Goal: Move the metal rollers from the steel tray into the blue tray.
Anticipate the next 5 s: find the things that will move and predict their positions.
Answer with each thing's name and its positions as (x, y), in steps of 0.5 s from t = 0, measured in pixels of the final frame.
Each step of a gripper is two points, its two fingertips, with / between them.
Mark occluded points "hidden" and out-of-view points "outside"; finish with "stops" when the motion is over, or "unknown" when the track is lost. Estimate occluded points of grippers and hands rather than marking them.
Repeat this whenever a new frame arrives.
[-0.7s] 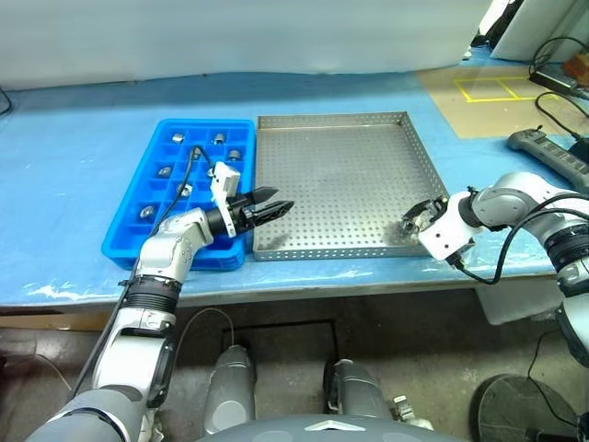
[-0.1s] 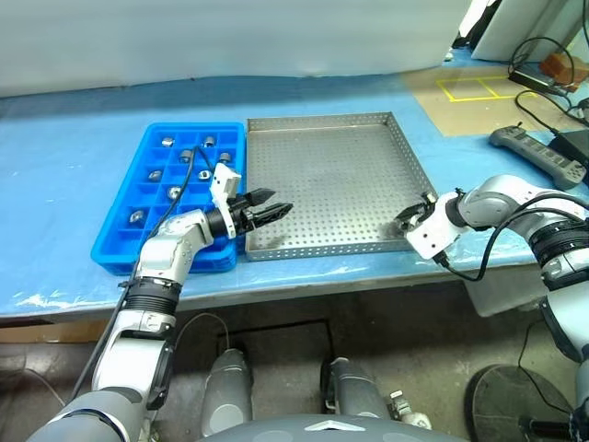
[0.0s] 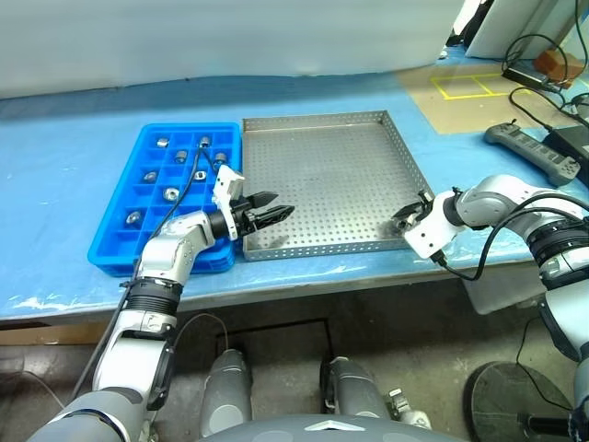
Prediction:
metal roller: (399, 224) (362, 194) (318, 163) (288, 185) (257, 208) (244, 223) (243, 230) (235, 234) stops
left gripper: (278, 194)/(294, 207) (233, 152)/(252, 166) (180, 114)/(202, 130) (173, 144)/(195, 159) (166, 173)/(189, 188) (167, 183)/(189, 199) (193, 176)/(215, 189) (229, 167)/(251, 177) (242, 170)/(264, 178) (242, 179)/(265, 185) (243, 187)/(266, 192)
right gripper: (392, 217)/(399, 228) (358, 186)/(357, 200) (318, 155)/(309, 168) (286, 178)/(278, 190) (254, 202)/(247, 211) (240, 210)/(229, 225) (277, 171)/(261, 184) (325, 142)/(303, 150) (341, 153)/(316, 159) (337, 163)/(313, 171) (333, 174)/(310, 183)

